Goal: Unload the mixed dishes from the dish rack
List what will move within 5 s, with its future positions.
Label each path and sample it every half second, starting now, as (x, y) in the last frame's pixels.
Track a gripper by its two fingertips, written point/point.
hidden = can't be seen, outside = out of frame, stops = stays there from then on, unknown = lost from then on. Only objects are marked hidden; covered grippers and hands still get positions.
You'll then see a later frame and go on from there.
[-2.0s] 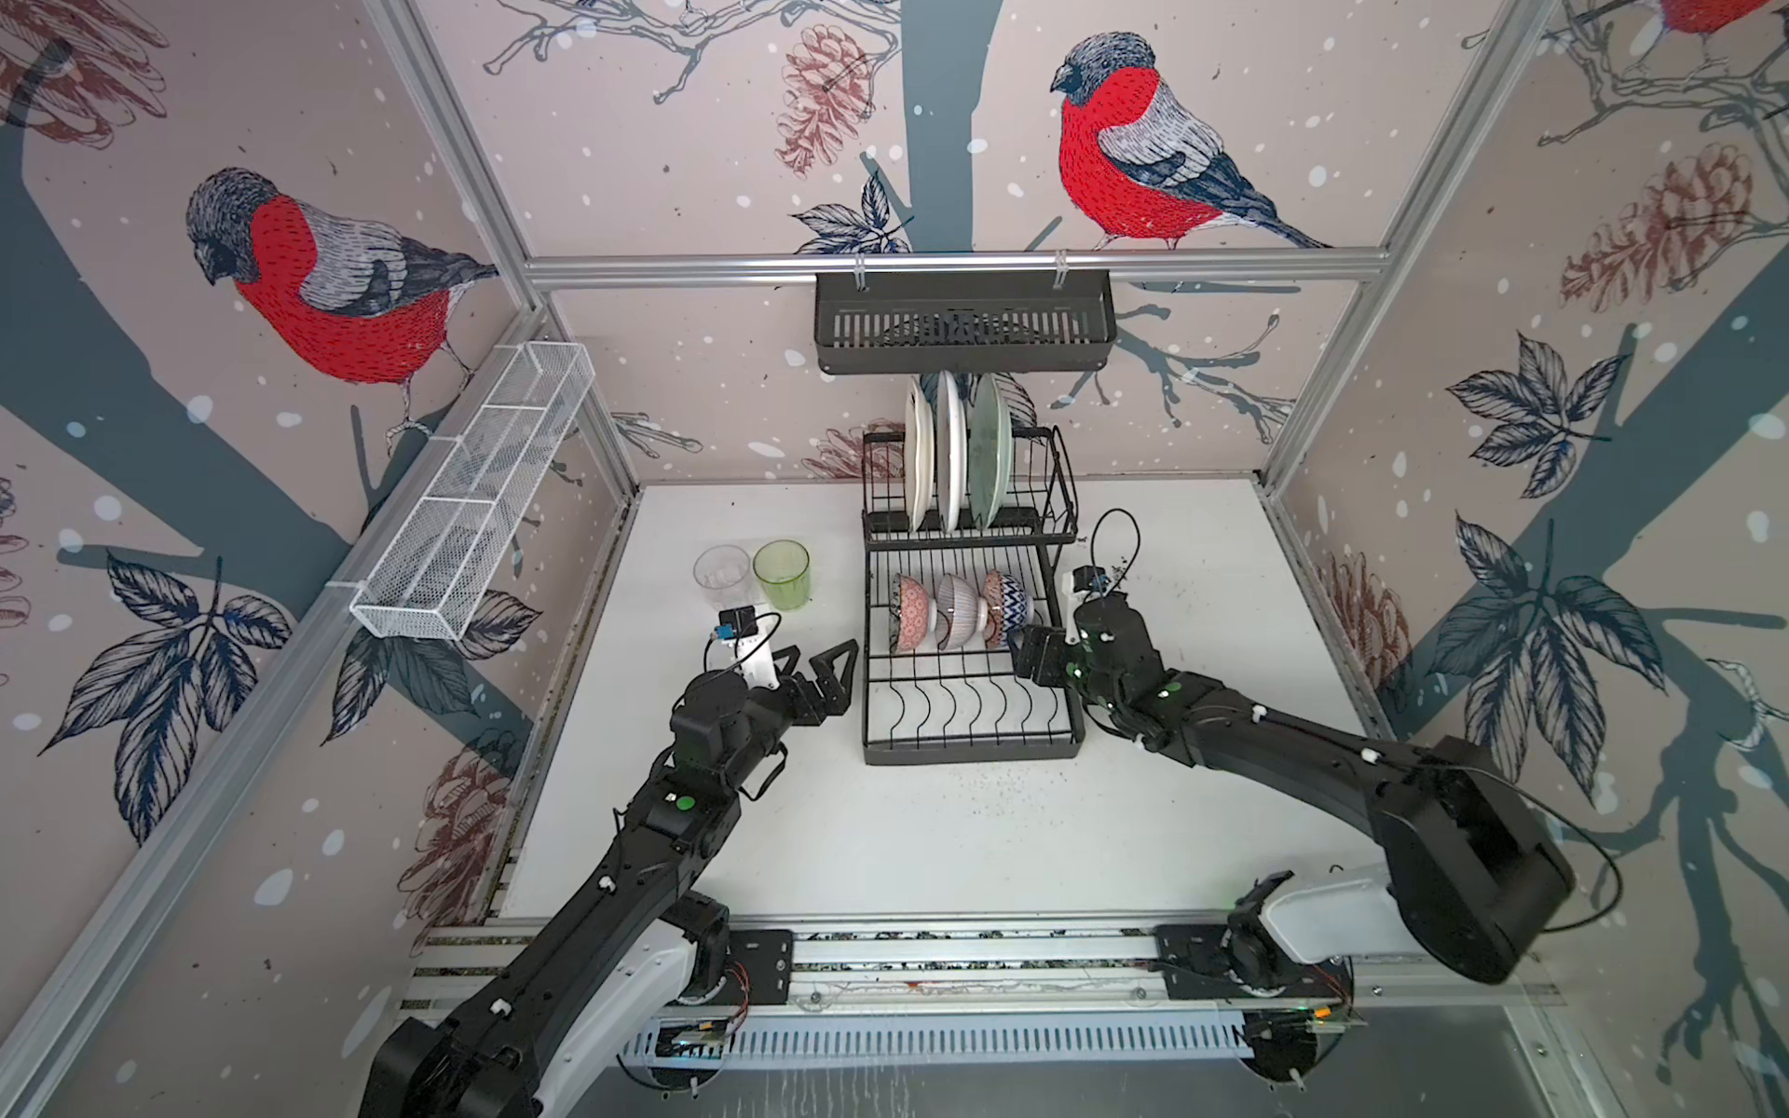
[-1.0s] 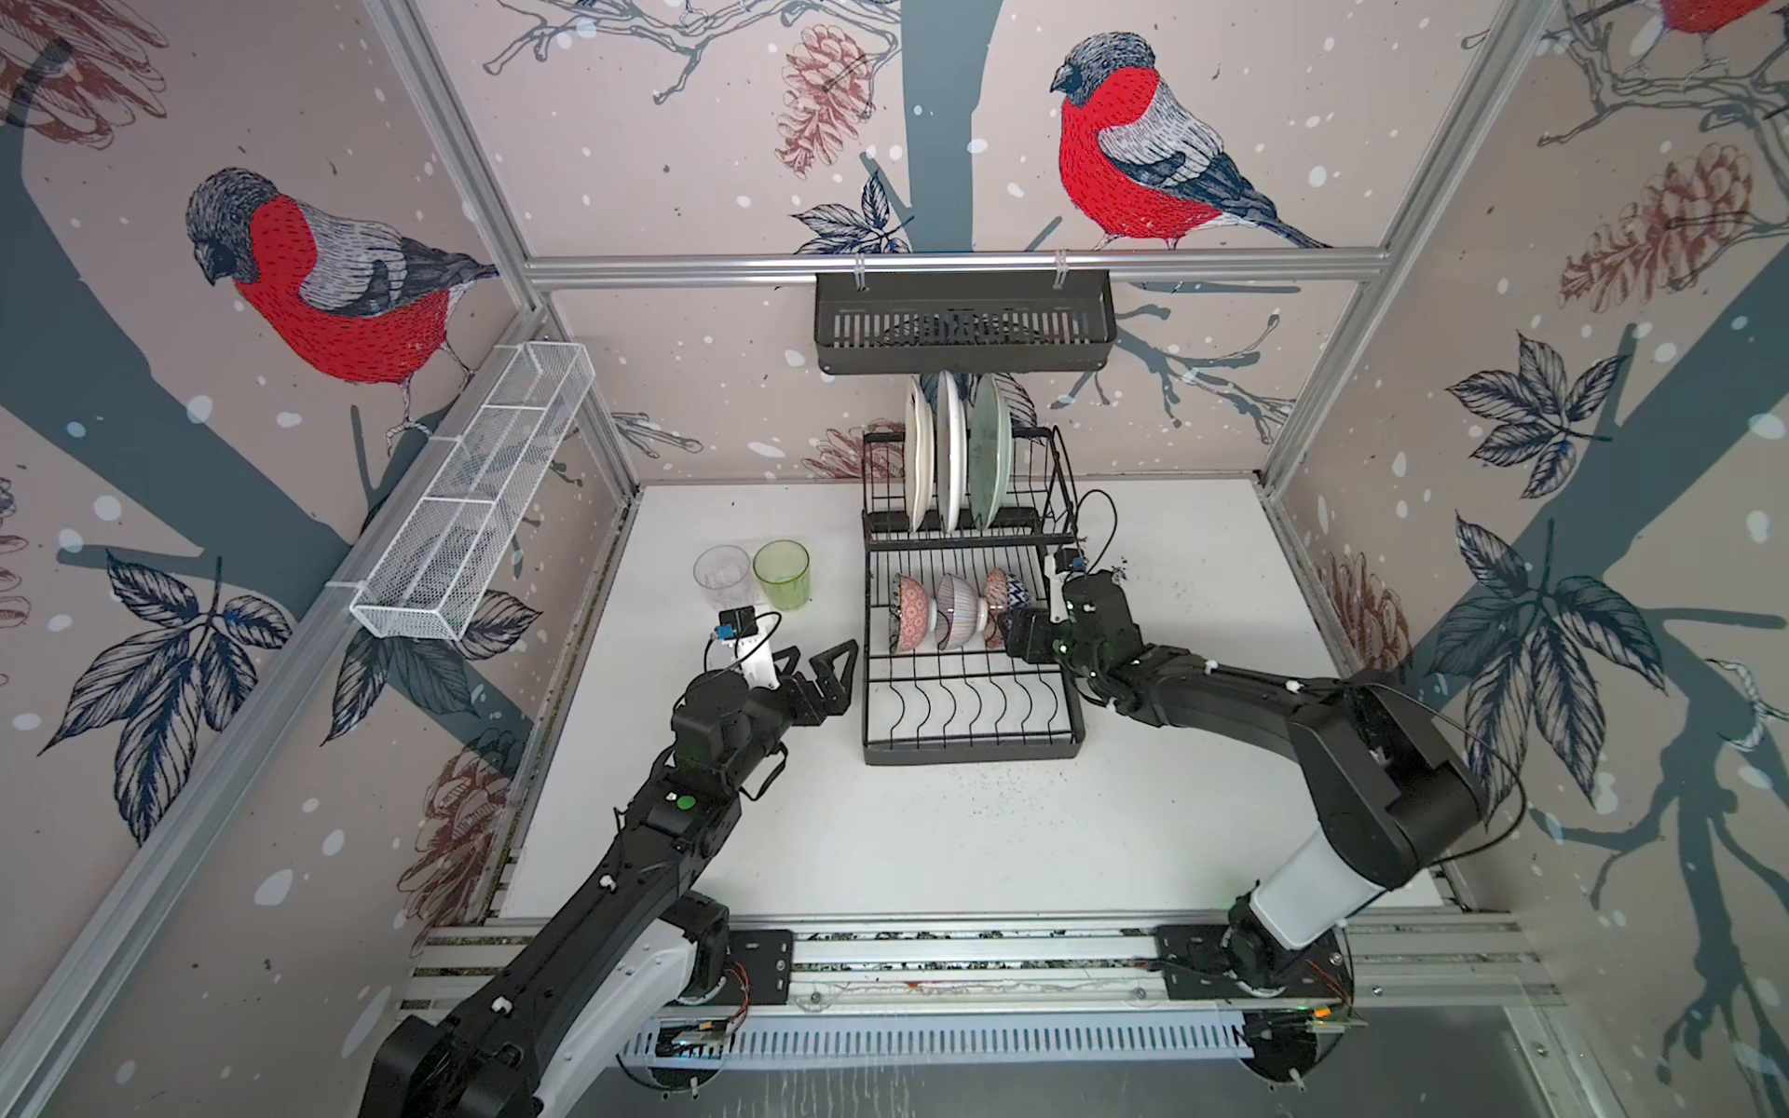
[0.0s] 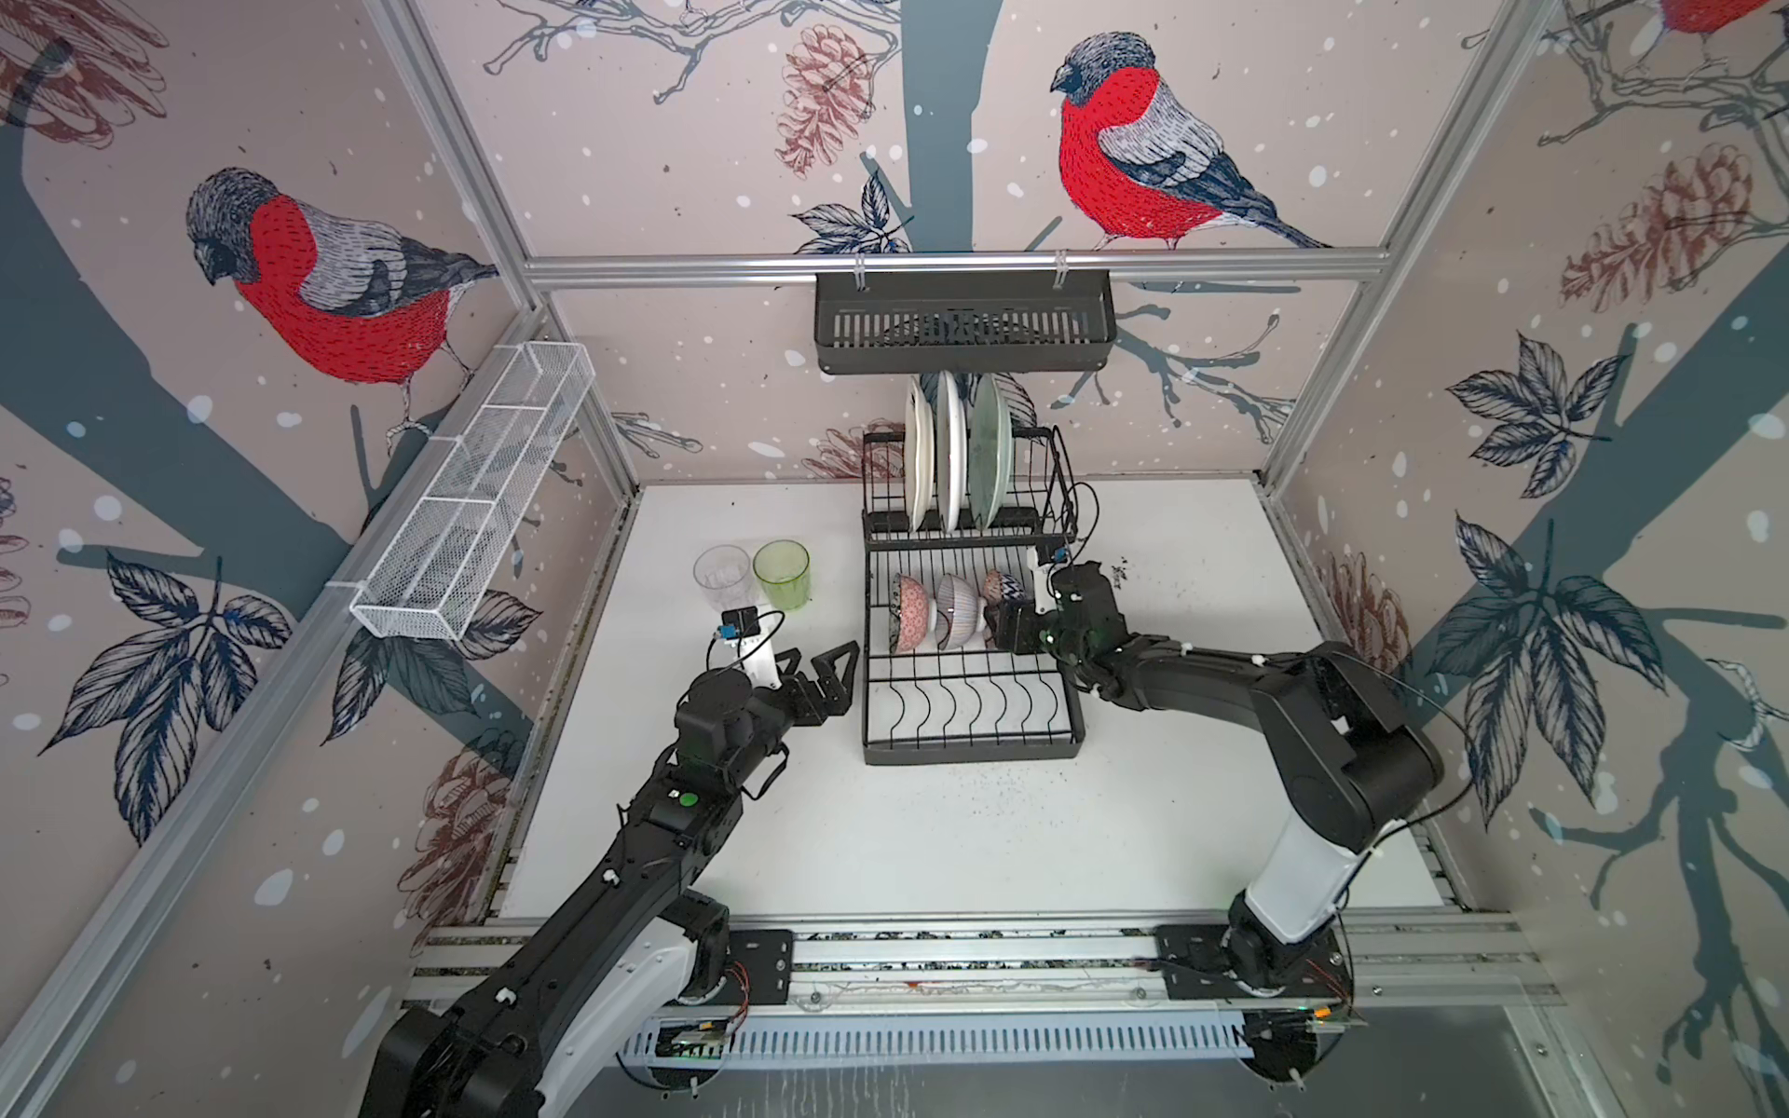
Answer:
orange and blue patterned bowl: (1003, 609) (1003, 609) (1012, 609) (1017, 613) (1021, 618) (1020, 628) (1006, 640) (981, 640) (956, 640) (920, 643) (906, 650)
robot's left gripper: (800, 652)/(856, 647) (800, 652)/(856, 647) (800, 652)/(856, 647) (801, 653)/(856, 647) (801, 653)/(856, 647) (805, 659)/(860, 651) (818, 664)/(871, 656) (826, 660)/(878, 655) (848, 663)/(896, 661) (861, 661)/(900, 660) (872, 664)/(898, 662)
robot's right gripper: (983, 613)/(1025, 611) (983, 618)/(1023, 614) (994, 617)/(1035, 614) (994, 626)/(1036, 621) (998, 628)/(1040, 624) (1012, 642)/(1054, 639) (1000, 652)/(1039, 648) (975, 651)/(1013, 644) (946, 649)/(983, 639) (911, 652)/(947, 640) (900, 659)/(935, 645)

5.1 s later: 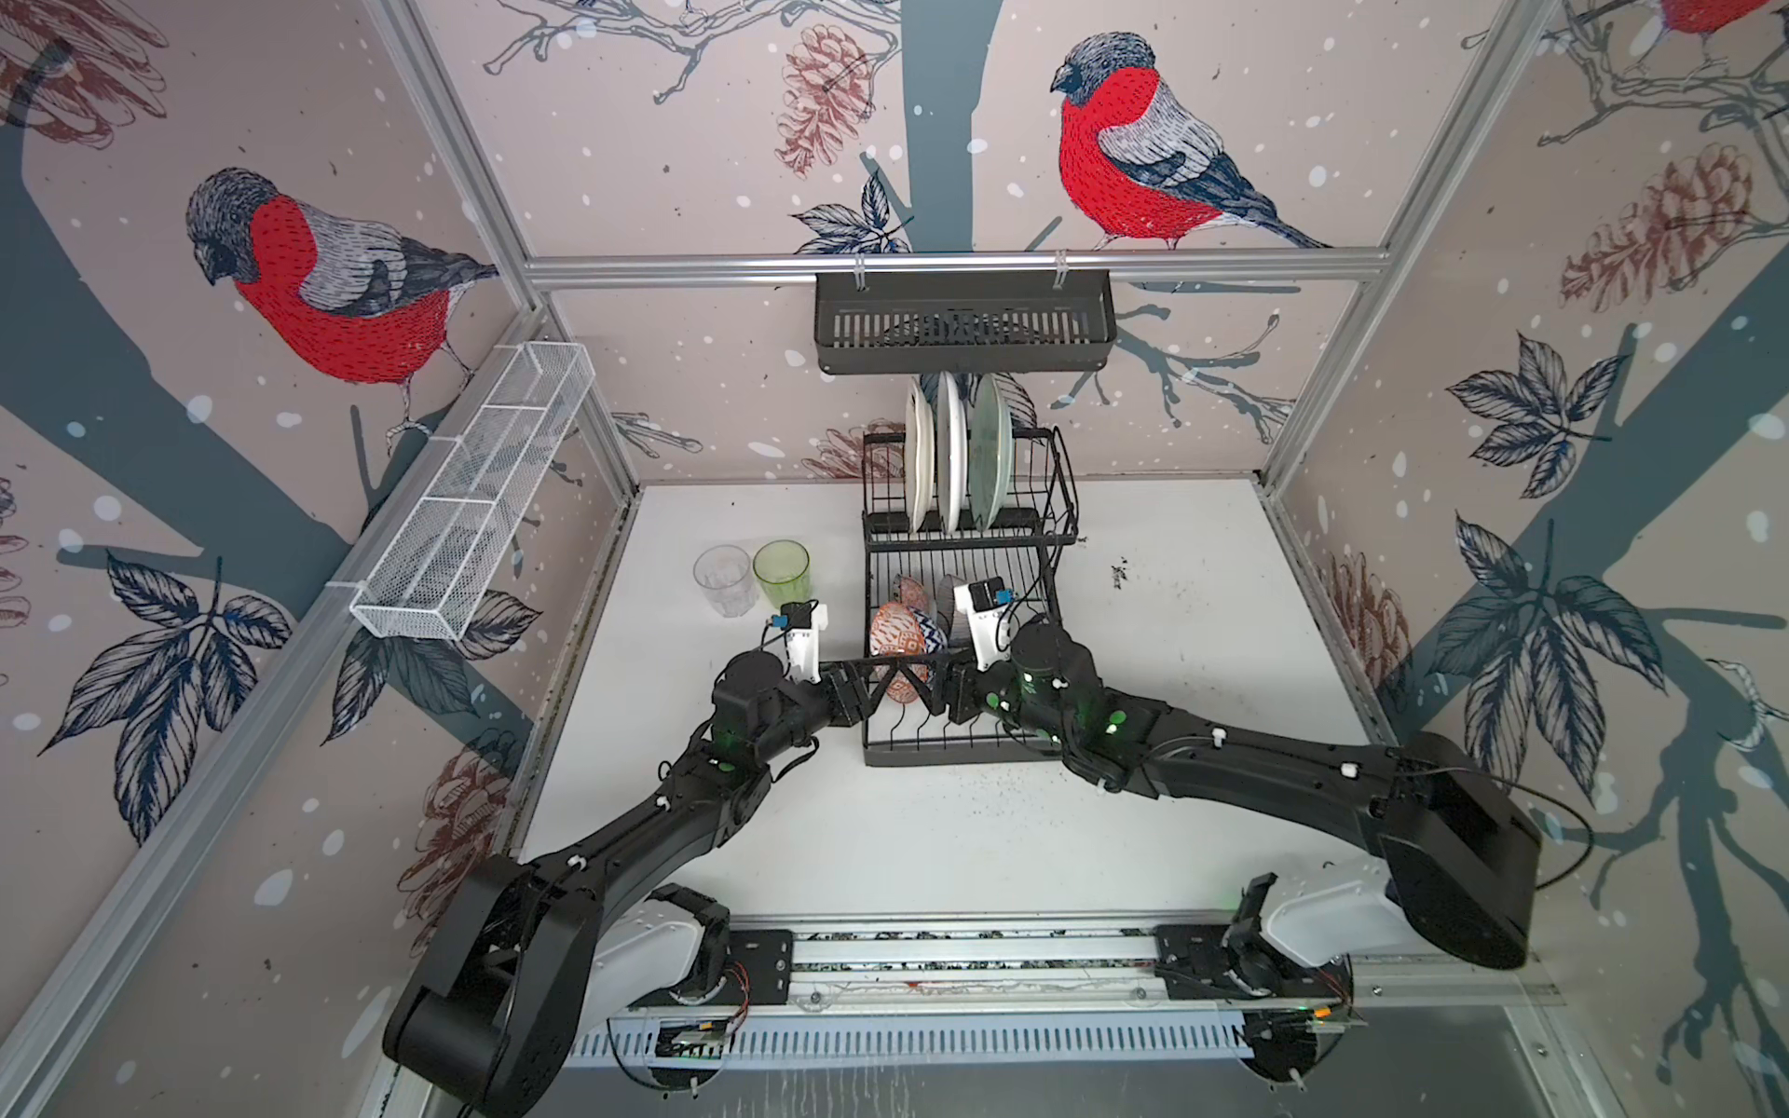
orange and blue patterned bowl: (903, 651) (896, 655) (896, 658) (899, 661) (902, 665) (900, 665) (897, 665) (882, 658) (819, 637) (769, 648) (761, 644)
robot's left gripper: (873, 664)/(898, 663) (878, 665)/(895, 663) (881, 665)/(890, 664) (884, 659)/(887, 658) (882, 664)/(886, 664) (873, 661)/(877, 660) (870, 664)/(874, 663) (863, 659)/(867, 659) (784, 645)/(789, 643) (730, 668)/(736, 665) (731, 667)/(736, 664)
robot's right gripper: (899, 662)/(934, 648) (893, 665)/(927, 650) (890, 664)/(924, 650) (896, 665)/(928, 653) (886, 662)/(940, 642) (906, 650)/(965, 634) (933, 651)/(995, 638) (975, 660)/(1040, 652) (1004, 659)/(1068, 654) (1025, 652)/(1085, 649) (1034, 657)/(1092, 654)

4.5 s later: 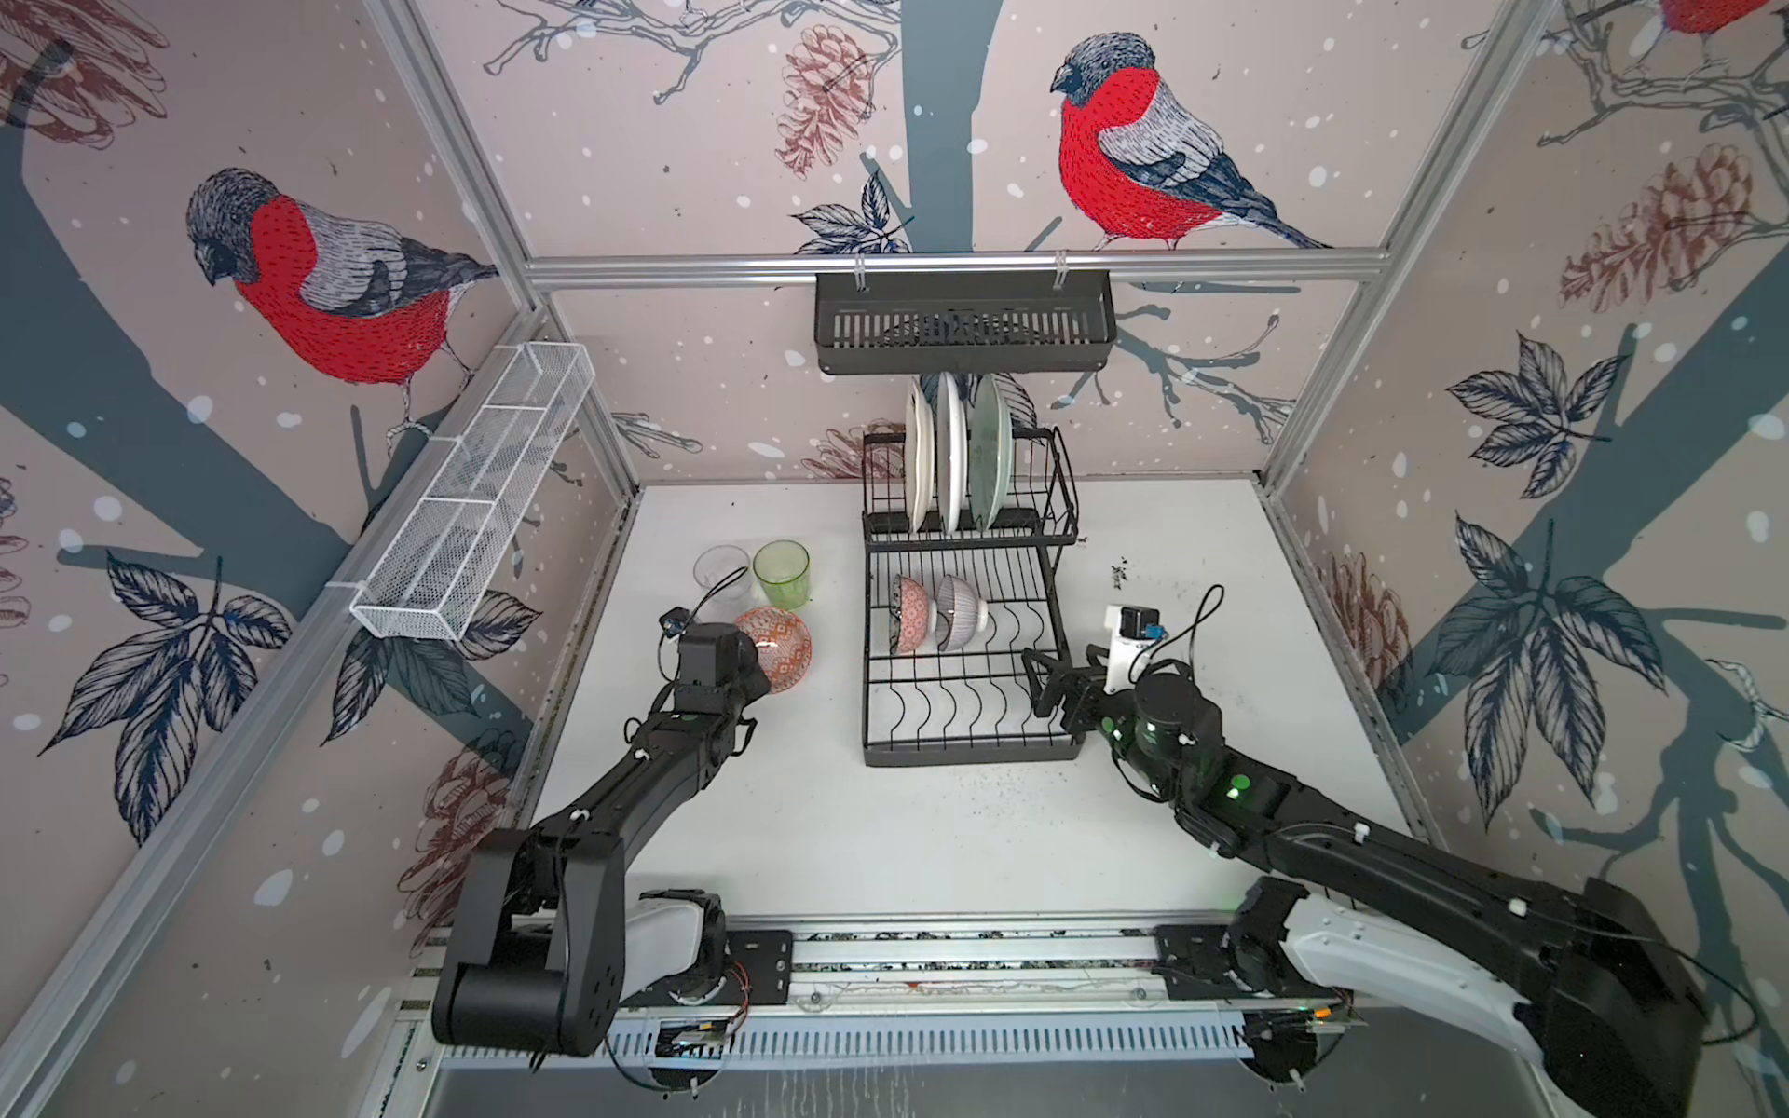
robot's left gripper: (730, 668)/(736, 665) (731, 667)/(736, 664) (704, 673)/(746, 648) (692, 672)/(752, 637) (711, 664)/(773, 633) (789, 659)/(849, 646) (809, 668)/(870, 665) (814, 672)/(874, 670) (814, 674)/(873, 675) stops
robot's right gripper: (1025, 652)/(1085, 649) (1034, 657)/(1092, 654) (1036, 658)/(1095, 655) (1034, 660)/(1091, 659) (1024, 662)/(1082, 663) (1009, 664)/(1066, 665) (998, 656)/(1056, 659) (990, 653)/(1039, 655) (960, 641)/(1009, 640) (951, 644)/(1001, 641) (943, 638)/(994, 632)

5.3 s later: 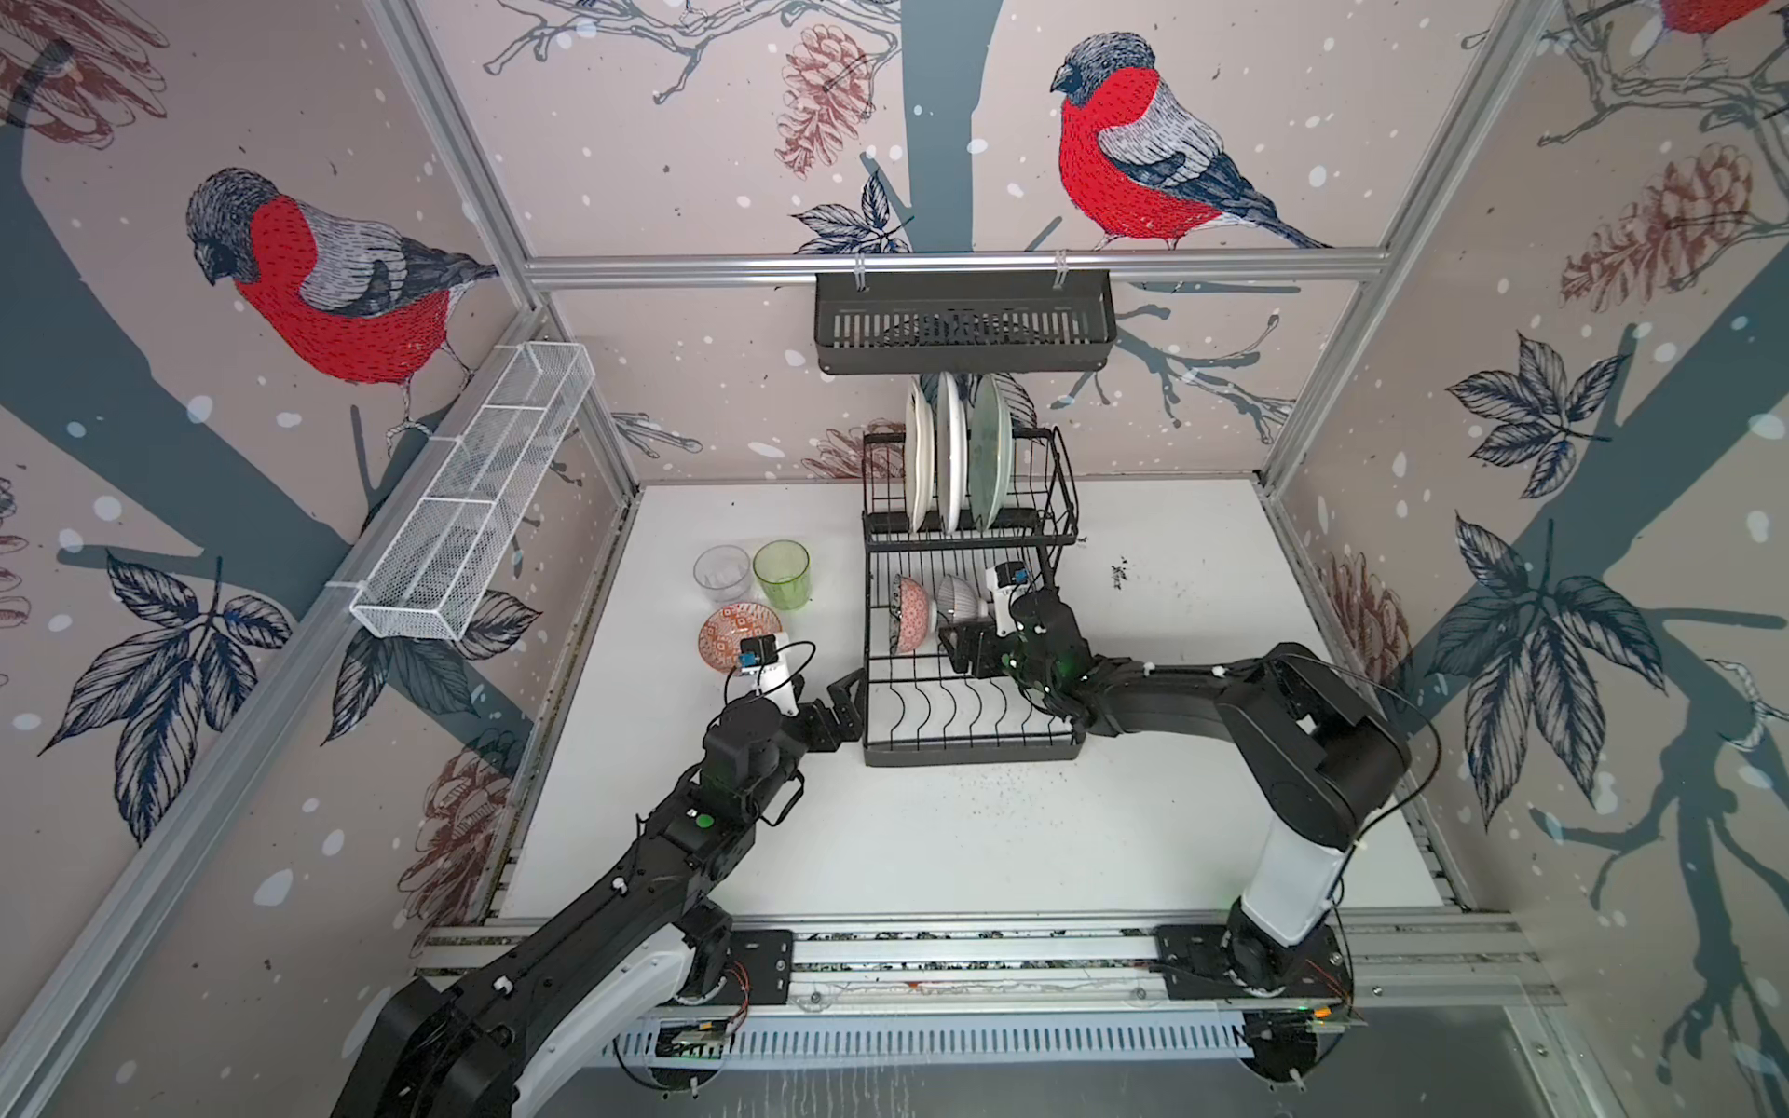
robot's left gripper: (803, 678)/(863, 673) (804, 679)/(864, 673) (806, 678)/(865, 673) (806, 678)/(865, 673) (802, 678)/(861, 672) (802, 679)/(862, 673) (806, 678)/(866, 671) (828, 658)/(886, 649) (865, 661)/(919, 651) (880, 659)/(932, 648) (891, 658)/(934, 646)
robot's right gripper: (939, 633)/(985, 627) (940, 629)/(981, 623) (941, 630)/(980, 623) (943, 631)/(986, 623) (948, 637)/(991, 630) (960, 644)/(1004, 638) (966, 650)/(1009, 646) (967, 652)/(1006, 649) (975, 657)/(1011, 653) (973, 658)/(1006, 654) (967, 660)/(997, 657)

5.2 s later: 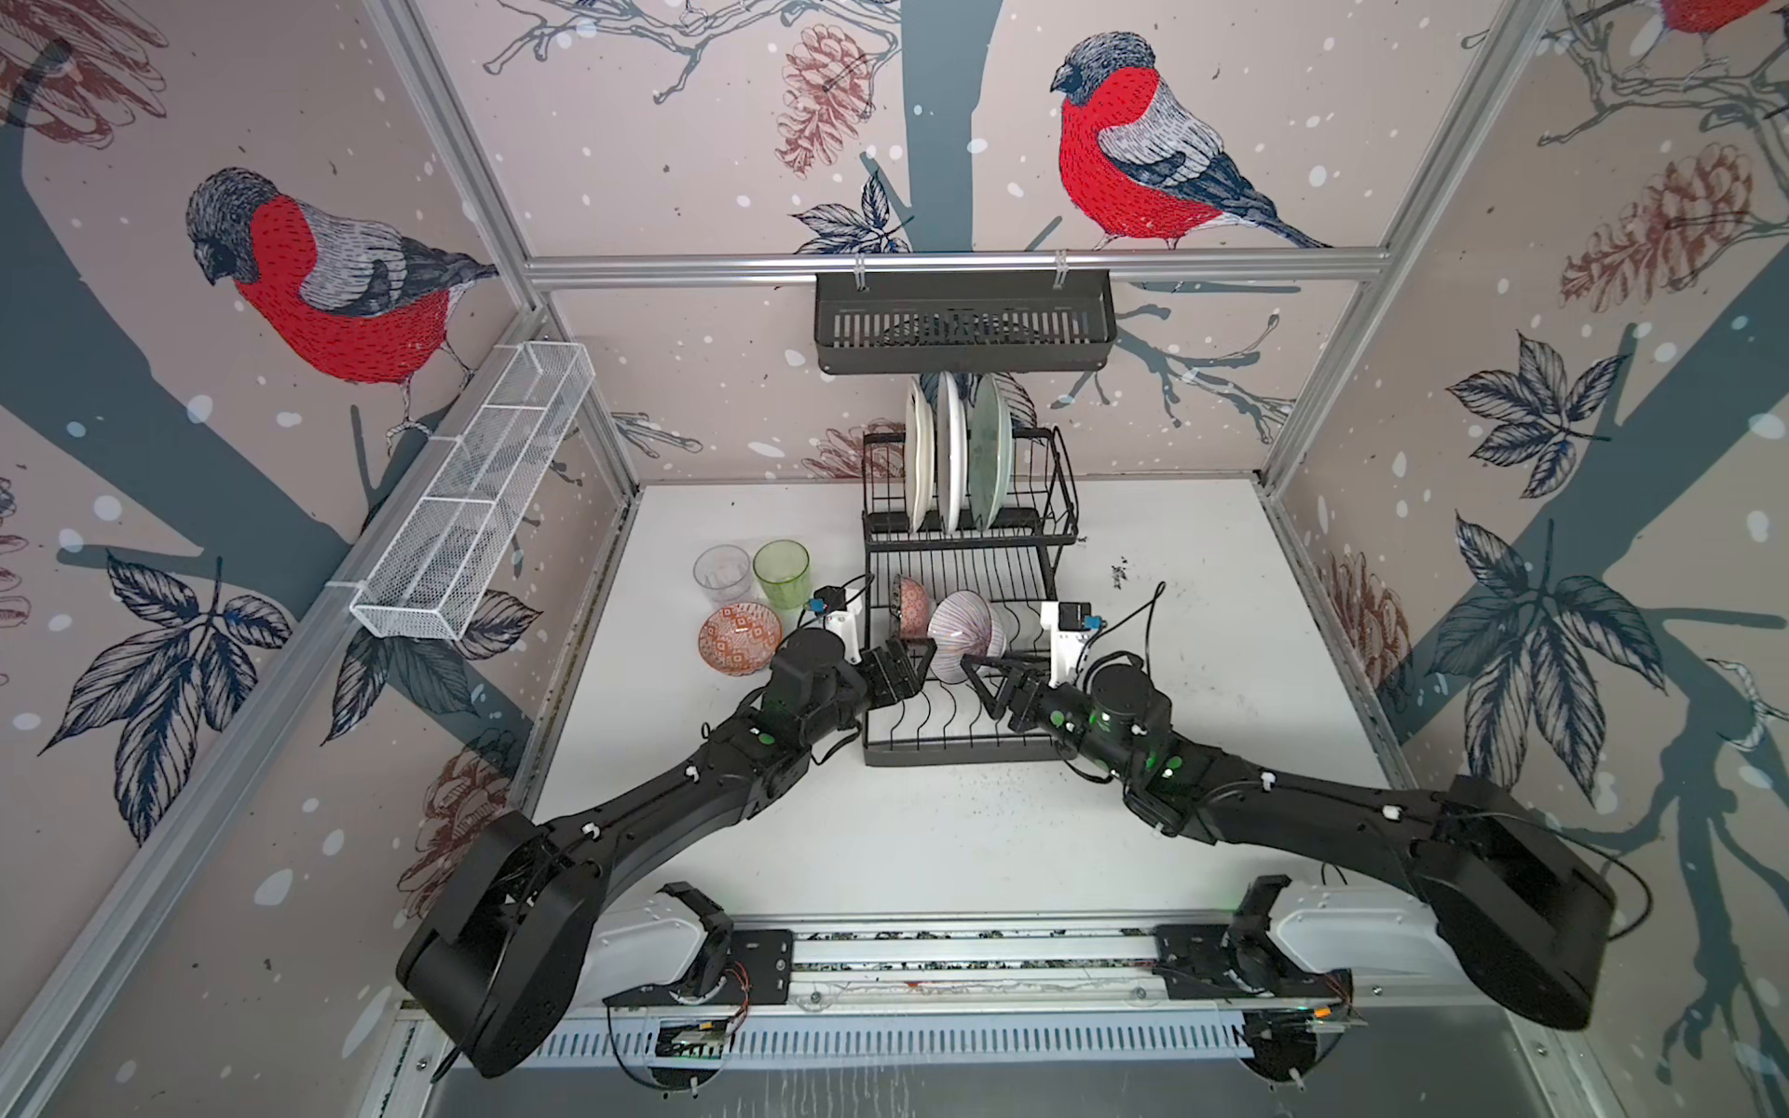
lilac striped bowl: (967, 637) (946, 629) (928, 632) (932, 638) (934, 643) (913, 644) (865, 634) (797, 620) (752, 615) stops
robot's left gripper: (894, 657)/(934, 645) (907, 650)/(936, 641) (913, 644)/(930, 639) (917, 641)/(921, 639) (910, 643)/(915, 642) (890, 641)/(896, 640) (833, 640)/(839, 637) (759, 635)/(766, 631) (715, 635)/(720, 630) stops
robot's right gripper: (964, 659)/(992, 656) (950, 653)/(976, 648) (931, 662)/(957, 654) (931, 659)/(962, 652) (920, 665)/(960, 651) (944, 655)/(988, 643) (972, 661)/(1021, 647) (998, 650)/(1053, 640) (1024, 633)/(1079, 628) (1037, 630)/(1092, 627) (1040, 630)/(1096, 628)

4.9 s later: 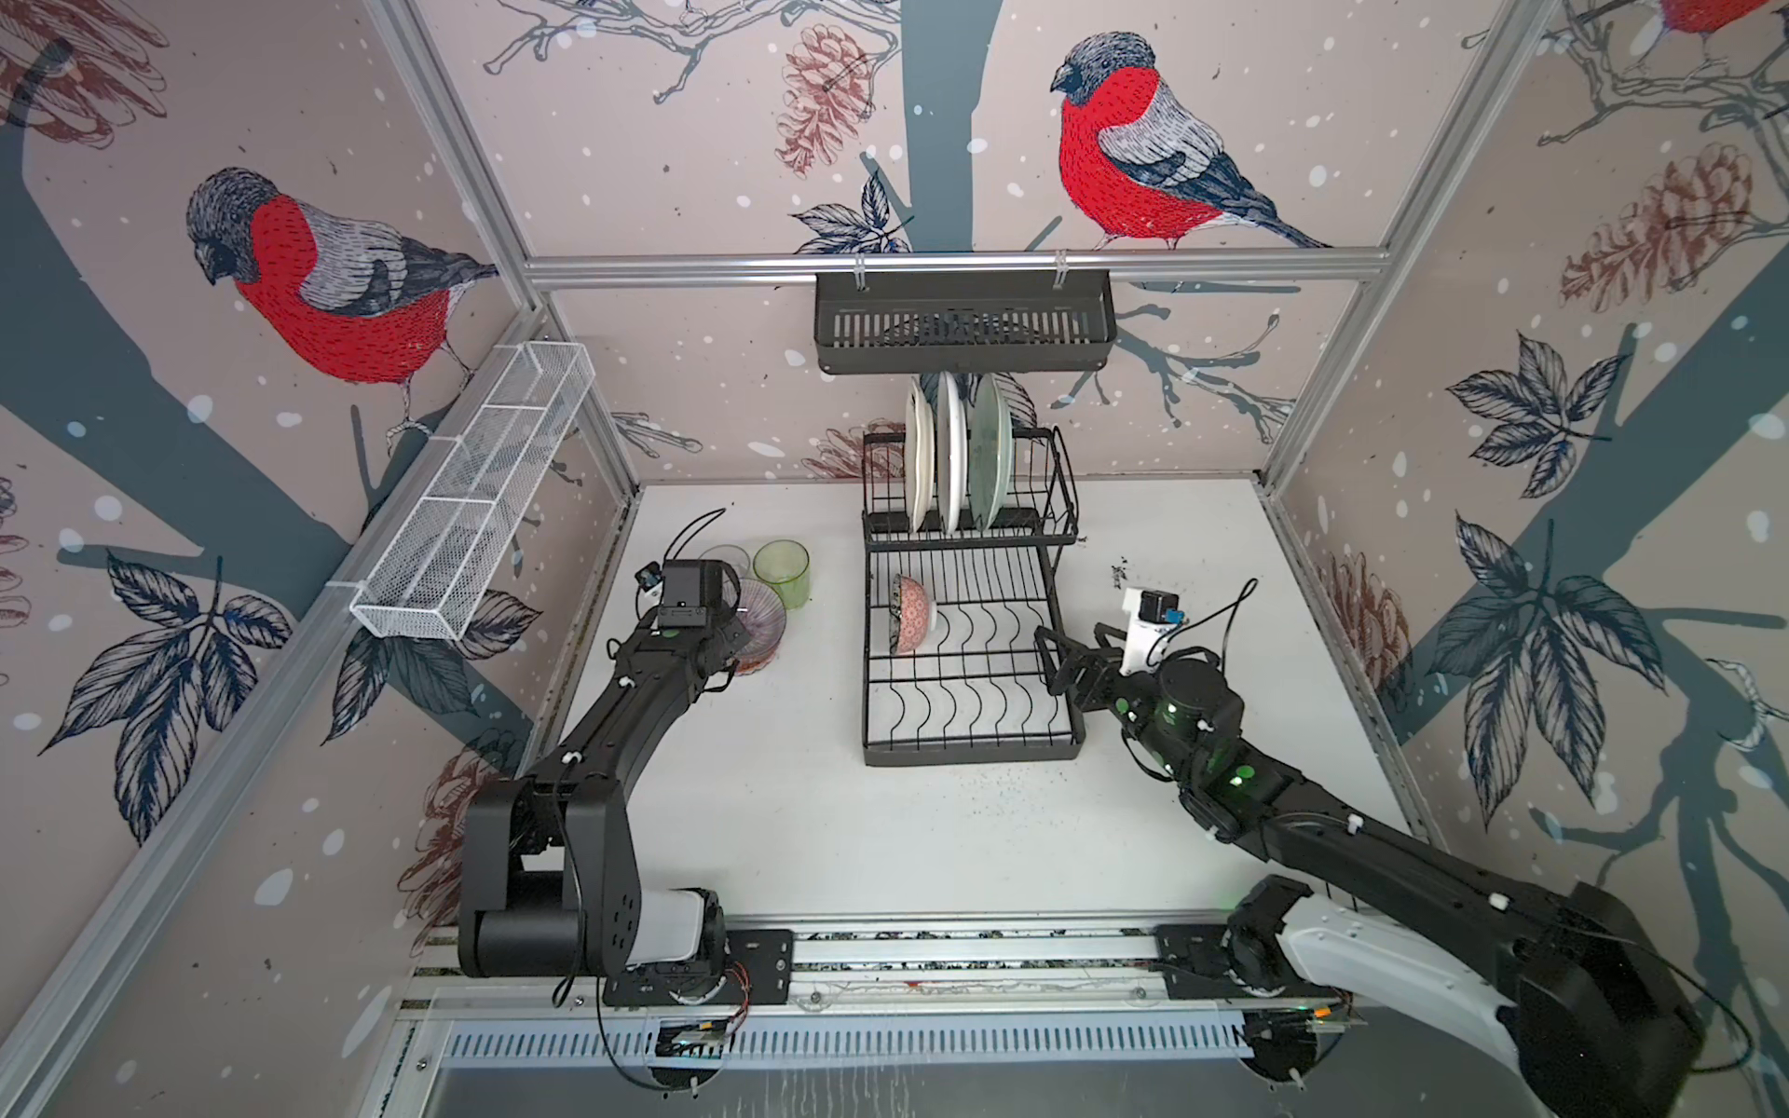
robot's left gripper: (707, 640)/(713, 636) (711, 644)/(717, 640) (703, 644)/(721, 631) (688, 656)/(742, 615) (736, 648)/(791, 614) (751, 657)/(804, 626) (760, 655)/(812, 626) stops
robot's right gripper: (1039, 630)/(1095, 627) (1043, 629)/(1099, 628) (1043, 627)/(1098, 626) (1024, 628)/(1077, 626) (965, 639)/(1018, 633) (918, 645)/(971, 635) (897, 637)/(949, 628) (888, 631)/(935, 623) (888, 629)/(928, 622) (890, 627)/(930, 621) (903, 621)/(945, 614)

